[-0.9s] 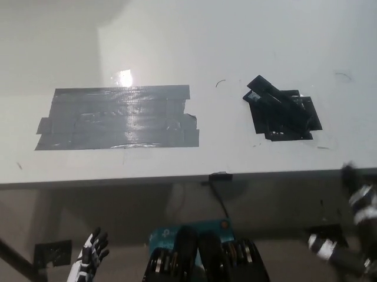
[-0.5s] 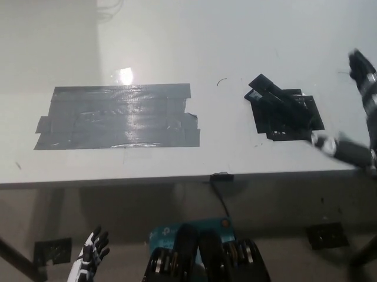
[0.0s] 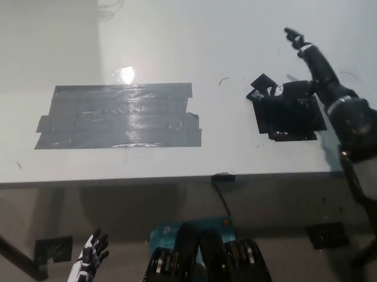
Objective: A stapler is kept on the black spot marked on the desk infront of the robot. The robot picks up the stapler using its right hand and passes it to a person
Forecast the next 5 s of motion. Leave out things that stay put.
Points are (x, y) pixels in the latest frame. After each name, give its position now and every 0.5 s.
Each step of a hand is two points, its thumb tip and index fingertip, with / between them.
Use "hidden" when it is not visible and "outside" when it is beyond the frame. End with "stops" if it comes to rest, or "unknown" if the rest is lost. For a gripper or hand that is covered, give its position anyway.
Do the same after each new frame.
black stapler: (280, 107) (280, 107) (280, 107) (280, 107) (280, 107) (280, 108) (281, 107) (284, 104) (285, 98) (277, 72) (240, 44)
left robot hand: (88, 248)/(99, 229) (87, 249)/(98, 230) (86, 247)/(98, 228) (87, 246)/(99, 226) (88, 244)/(99, 225) (88, 241)/(100, 222) (89, 236)/(101, 216) (90, 233)/(102, 213) (91, 230)/(103, 210) stops
right robot hand: (260, 94)/(286, 29) (260, 97)/(271, 44) (261, 102)/(271, 50) (257, 112)/(269, 61) (258, 117)/(271, 71) (265, 118)/(275, 84) (265, 111)/(278, 87) (267, 100)/(285, 85) (271, 85)/(291, 81) (268, 54)/(287, 60) (230, 29)/(249, 26)
human hand: outside outside outside outside outside outside outside outside outside (232, 33)/(209, 70) (231, 75)/(205, 90)

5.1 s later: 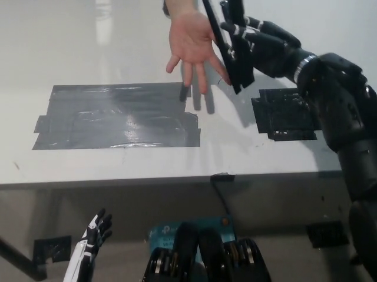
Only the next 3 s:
black stapler: (232, 40) (217, 26) (199, 29) (195, 41) (188, 18) hidden hidden
left robot hand: (91, 229)/(104, 209) (92, 237)/(104, 217) (93, 238)/(105, 218) (93, 239)/(105, 219) (94, 244)/(106, 223) (95, 254)/(106, 233) (95, 262)/(106, 242)
right robot hand: (221, 25)/(240, 19) (211, 2)/(228, 1) (182, 10)/(201, 6) (174, 46)/(195, 20) (202, 61)/(215, 0) (218, 62)/(241, 0) (250, 153)/(279, 86)
human hand: (230, 83)/(204, 93) (234, 76)/(202, 85) (223, 63)/(193, 64) (212, 46)/(190, 65) (206, 25)/(193, 43) outside outside

